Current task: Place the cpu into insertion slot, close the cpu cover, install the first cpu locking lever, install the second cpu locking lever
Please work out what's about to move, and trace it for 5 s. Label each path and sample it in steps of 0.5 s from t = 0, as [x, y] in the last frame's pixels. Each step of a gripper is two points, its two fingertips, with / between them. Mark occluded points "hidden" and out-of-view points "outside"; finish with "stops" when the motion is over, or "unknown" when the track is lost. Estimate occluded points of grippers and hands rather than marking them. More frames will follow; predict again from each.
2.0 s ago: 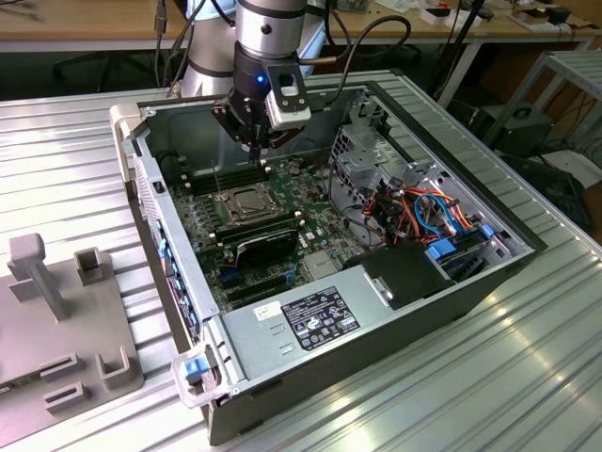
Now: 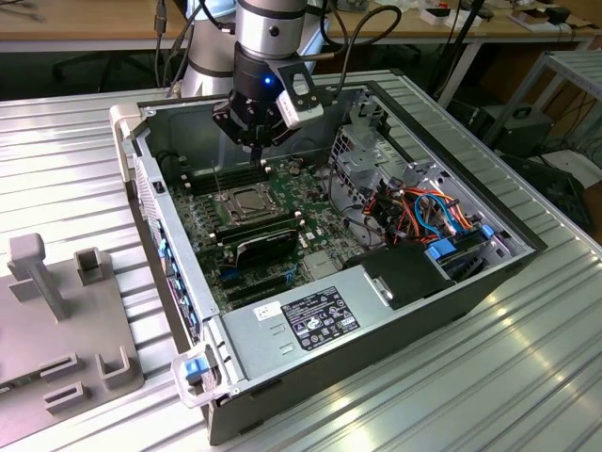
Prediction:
gripper: [256, 163]/[255, 163] [256, 163]/[255, 163] [256, 163]/[255, 163] [255, 163]/[255, 163] [255, 163]/[255, 163] [255, 162]/[255, 162] [255, 163]/[254, 163] [253, 163]/[252, 163] [246, 166]/[245, 166] [241, 169]/[241, 169] [232, 172]/[231, 172]

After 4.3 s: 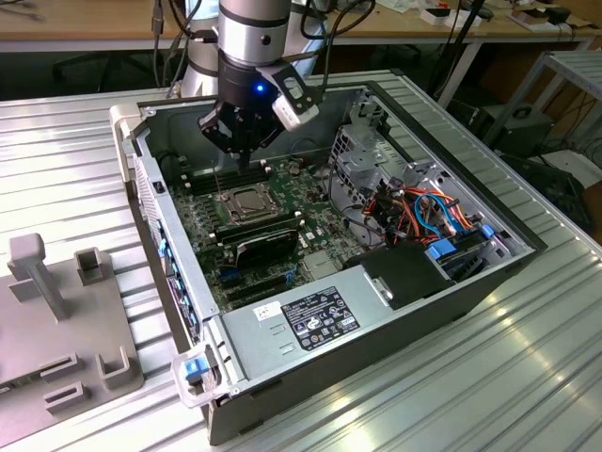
gripper: [243, 167]/[243, 167] [236, 171]/[236, 171] [231, 172]/[231, 172] [231, 172]/[231, 172] [231, 172]/[231, 172] [227, 173]/[227, 173] [220, 174]/[220, 175] stops

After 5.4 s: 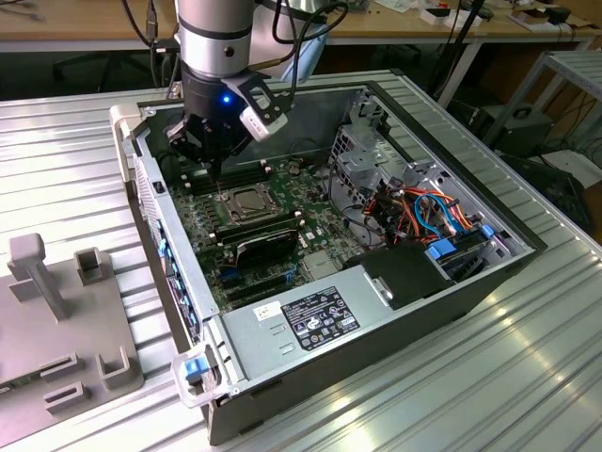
metal CPU locking lever: [216, 179] [216, 179] [218, 179] [222, 178] [235, 181] stops
gripper: [216, 176]/[215, 176] [213, 174]/[212, 174] [213, 172]/[212, 172] [224, 170]/[223, 170] [228, 170]/[227, 170] [228, 170]/[227, 170] [228, 170]/[227, 170] [229, 170]/[229, 170] [233, 172]/[233, 172] [238, 173]/[237, 173] [242, 173]/[241, 173]

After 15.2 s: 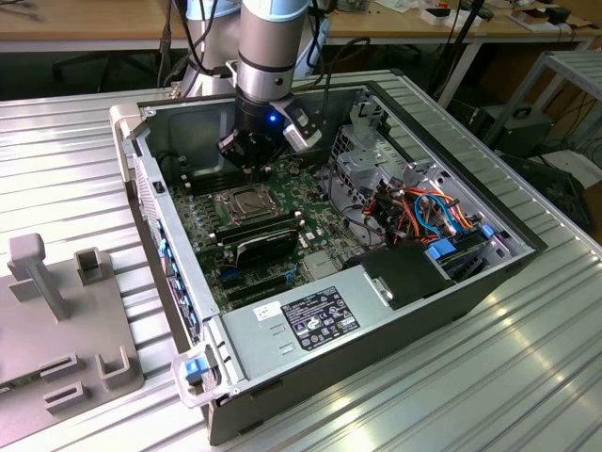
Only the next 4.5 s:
gripper: [253, 178]/[253, 178] [253, 178]/[253, 179] [254, 179]/[253, 179] [254, 179]/[254, 179] [256, 182]/[255, 182] [258, 183]/[258, 183] [259, 183]/[259, 183] [260, 186]/[260, 186] [262, 190]/[262, 190] [264, 190]/[263, 190]

